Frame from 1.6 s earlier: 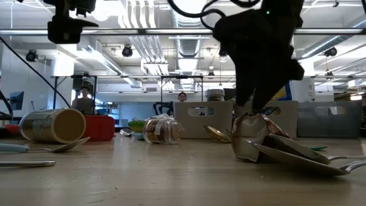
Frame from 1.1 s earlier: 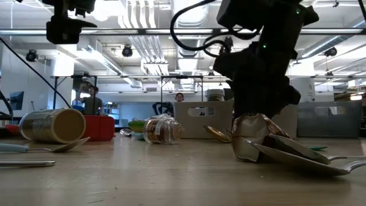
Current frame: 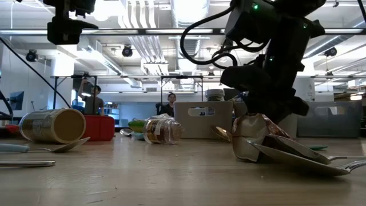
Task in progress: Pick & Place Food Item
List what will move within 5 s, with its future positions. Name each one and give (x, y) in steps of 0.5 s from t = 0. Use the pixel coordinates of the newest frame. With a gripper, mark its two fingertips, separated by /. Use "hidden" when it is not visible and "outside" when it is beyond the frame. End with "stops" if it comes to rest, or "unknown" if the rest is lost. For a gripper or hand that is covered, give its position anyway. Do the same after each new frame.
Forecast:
gold spoon with green handle: (269, 141) (260, 99) (251, 57) (260, 43) (289, 71) (303, 89) (312, 101) (317, 111) (320, 118) (322, 125) (323, 128)
robot's left gripper: (97, 28)/outside (97, 28)/outside (98, 29)/outside (99, 29)/outside (100, 30)/outside (99, 31)/outside (100, 32)/outside (99, 34)/(106, 2) stops
robot's right gripper: (254, 143)/(254, 143) (238, 125)/(238, 125) (218, 55)/(218, 55) (259, 45)/(259, 45) (288, 76)/(288, 76) (304, 93)/(304, 93) (311, 99)/(311, 99) (316, 114)/(316, 114) (310, 117)/(310, 117) (322, 128)/(322, 128) (319, 128)/(319, 128)

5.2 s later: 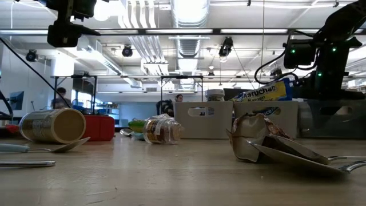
silver spoon with red handle: (353, 155) (353, 155) (353, 155) (353, 155) (353, 155) (353, 155) (353, 155) (353, 155) (353, 155) (350, 154) (345, 146)
crumpled snack wrapper: (262, 138) (262, 138) (262, 138) (262, 138) (262, 138) (262, 138) (262, 138) (262, 138) (262, 138) (257, 137) (250, 133)
robot's left gripper: (100, 35)/(108, 3) (100, 35)/(108, 3) (100, 35)/(108, 3) (98, 37)/(107, 5) (98, 37)/(106, 6) (99, 38)/(105, 6) (96, 42)/(103, 11) (95, 41)/(102, 10) stops
robot's right gripper: (319, 128)/(319, 128) (315, 129)/(325, 129) (301, 113)/(311, 114) (301, 87)/(308, 89) (296, 33)/(294, 45) (315, 32)/(301, 46) outside/(349, 78) outside/(344, 135) (353, 156)/(320, 156) (333, 168)/(329, 167) (324, 160)/(324, 160)

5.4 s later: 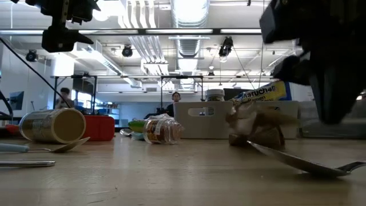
silver spoon with red handle: (346, 121) (312, 69) (305, 55) (315, 68) (321, 82) (323, 97) (321, 113) (322, 123) (322, 128) stops
crumpled snack wrapper: (254, 125) (263, 131) (267, 133) stops
robot's right gripper: (325, 116)/(325, 116) (285, 54)/(285, 54) (291, 49)/(291, 49) (306, 68)/(306, 68) (316, 90)/(316, 90) (317, 100)/(317, 100) (315, 117)/(315, 117) (317, 127)/(317, 127) (321, 132)/(321, 132) (319, 132)/(319, 132) (314, 132)/(324, 132)

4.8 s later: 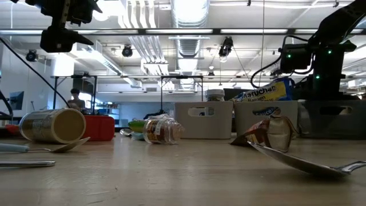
robot's left gripper: (92, 44)/(101, 14) (92, 44)/(101, 14) (88, 62)/(101, 37) (91, 84)/(107, 69) (84, 97)/(104, 88) (121, 89)/(134, 79) (100, 102)/(115, 95) (101, 106)/(118, 101) (83, 115)/(115, 107) (79, 123)/(114, 117) (78, 136)/(113, 131)
robot's right gripper: (317, 132)/(322, 132) (306, 123)/(316, 124) (295, 88)/(304, 91) (291, 79)/(300, 83) (289, 78)/(297, 82) (284, 75)/(289, 79) stops

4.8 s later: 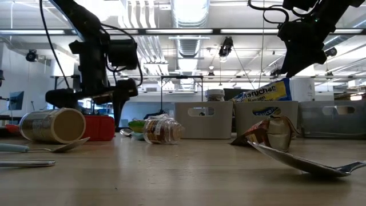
red food box: (97, 128) (96, 128) (97, 122) (128, 82) (171, 34) (185, 20) (191, 1) hidden hidden hidden hidden
robot's left gripper: (80, 133)/(115, 127) (82, 137)/(116, 131) (87, 136)/(112, 131) (126, 99)/(145, 87) (169, 46)/(175, 29) (188, 30)/(193, 11) (194, 2)/outside outside outside outside outside
robot's right gripper: (282, 74)/(287, 78) (282, 74)/(287, 78) (282, 74)/(287, 78) (260, 43)/(264, 51) outside/(234, 11) outside/(213, 4) outside outside outside outside outside

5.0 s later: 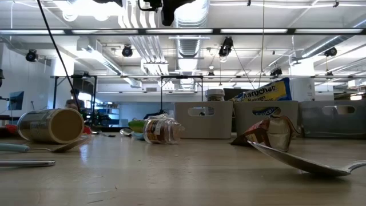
red food box: hidden hidden hidden hidden hidden hidden hidden (201, 1) (201, 31) (208, 64) (214, 85)
robot's left gripper: outside outside outside outside outside outside (173, 3)/outside (145, 20)/outside (126, 31)/(140, 4) stops
robot's right gripper: outside outside outside outside outside outside outside outside (203, 25)/(205, 32) (210, 58)/(211, 64) (215, 78)/(216, 84)

